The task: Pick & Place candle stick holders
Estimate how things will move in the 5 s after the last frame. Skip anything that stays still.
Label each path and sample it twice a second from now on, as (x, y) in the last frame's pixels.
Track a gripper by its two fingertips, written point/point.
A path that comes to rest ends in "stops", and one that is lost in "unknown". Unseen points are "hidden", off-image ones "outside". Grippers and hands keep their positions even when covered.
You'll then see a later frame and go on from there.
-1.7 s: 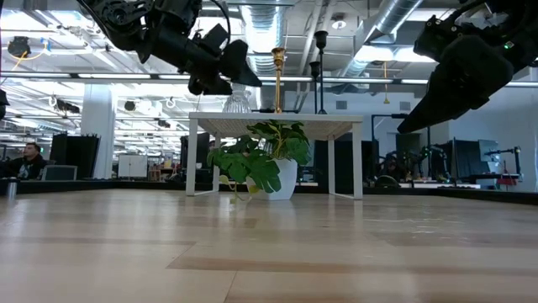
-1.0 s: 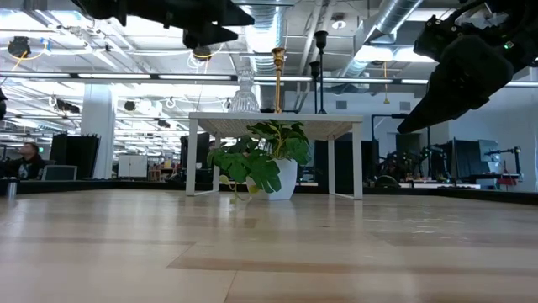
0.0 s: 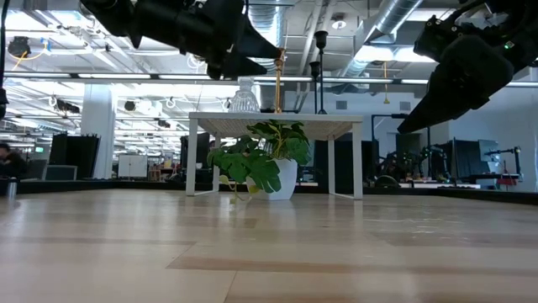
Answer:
robot's left gripper: (264, 67)/(276, 51) (254, 74)/(272, 61) (251, 78)/(269, 67) (249, 78)/(269, 66) (253, 40)/(268, 27) (194, 41)/(197, 26) (188, 38)/(189, 17) (188, 37)/(189, 15) stops

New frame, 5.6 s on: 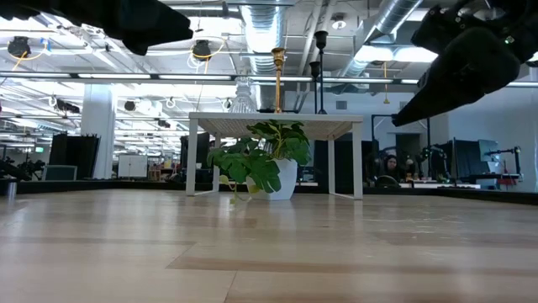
robot's left gripper: (190, 29)/(187, 18) (186, 20)/(186, 20) outside (131, 12)/(130, 12) (124, 32)/(123, 32) (130, 47)/(129, 46) (121, 72)/(120, 72) (113, 78)/(113, 78) (114, 95)/(112, 94) (118, 62)/(117, 61) (119, 60)/(118, 59)
robot's right gripper: (396, 124)/(396, 124) (393, 88)/(393, 88) (413, 56)/(413, 56) (419, 47)/(419, 47) (424, 62)/(424, 62) (428, 73)/(428, 73) (426, 80)/(426, 80) stops

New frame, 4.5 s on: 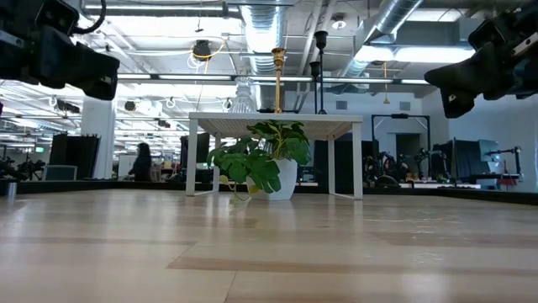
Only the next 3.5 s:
robot's left gripper: (118, 62)/(117, 61) (119, 60)/(118, 59) (119, 59)/(118, 58) (103, 71)/(101, 70) (98, 69)/(96, 68) (92, 65)/(90, 64) (85, 61)/(83, 60) (85, 61)/(84, 60)

